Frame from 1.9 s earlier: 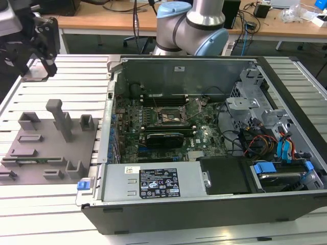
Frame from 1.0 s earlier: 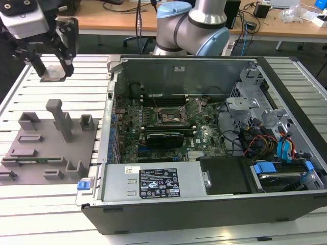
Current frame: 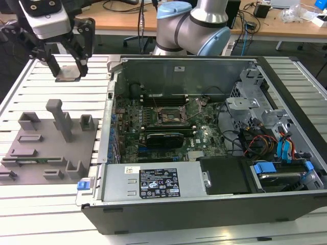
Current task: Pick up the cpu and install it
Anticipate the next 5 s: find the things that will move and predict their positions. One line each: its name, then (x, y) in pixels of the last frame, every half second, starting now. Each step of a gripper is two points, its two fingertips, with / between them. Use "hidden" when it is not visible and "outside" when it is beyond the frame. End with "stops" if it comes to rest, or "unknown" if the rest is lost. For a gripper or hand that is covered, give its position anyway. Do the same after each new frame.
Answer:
silver square CPU: (68, 73) (79, 73) (89, 73) (99, 73) (106, 73) (115, 73) (123, 73) (136, 73) (147, 76) (155, 80) (160, 84)
gripper: (85, 75)/(62, 76) (94, 75)/(71, 76) (103, 75)/(80, 76) (113, 75)/(90, 76) (122, 75)/(99, 76) (123, 75)/(101, 76) (135, 75)/(113, 76) (149, 76)/(127, 76) (158, 77)/(136, 77) (166, 82)/(145, 82) (170, 86)/(149, 86)

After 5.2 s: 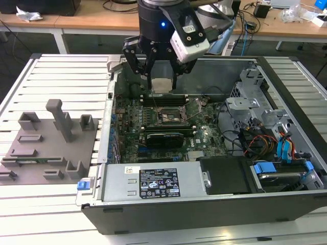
silver square CPU: (161, 85) (164, 87) (166, 90) (168, 92) (169, 93) (170, 95) (170, 96) (171, 98) (170, 100) stops
gripper: (172, 88)/(151, 88) (174, 91)/(154, 91) (176, 92)/(156, 92) (178, 93)/(159, 94) (180, 94)/(162, 94) (181, 96)/(163, 96) (180, 97)/(163, 98) (179, 99)/(162, 100) (178, 101)/(162, 101) (178, 102)/(162, 103) (178, 104)/(162, 104)

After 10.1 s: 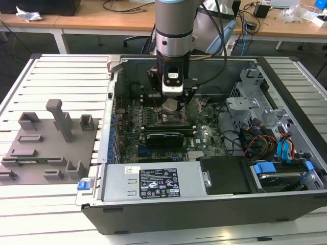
gripper: (178, 110)/(165, 104) (178, 111)/(165, 104) (178, 111)/(166, 104) (177, 113)/(167, 104) (176, 114)/(168, 104) (175, 115)/(168, 105) (174, 116)/(169, 105) stops

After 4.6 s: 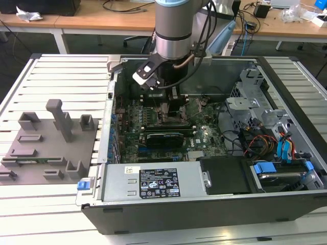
silver square CPU: (169, 109) (170, 109) (170, 110) (171, 110) (171, 110) (171, 112) (171, 113) (171, 113) stops
gripper: (171, 116)/(169, 105) (172, 116)/(170, 105) (173, 117)/(171, 106) (173, 117)/(171, 106) (174, 117)/(172, 107) (174, 119)/(172, 108) (174, 120)/(172, 109) (172, 120)/(170, 109) stops

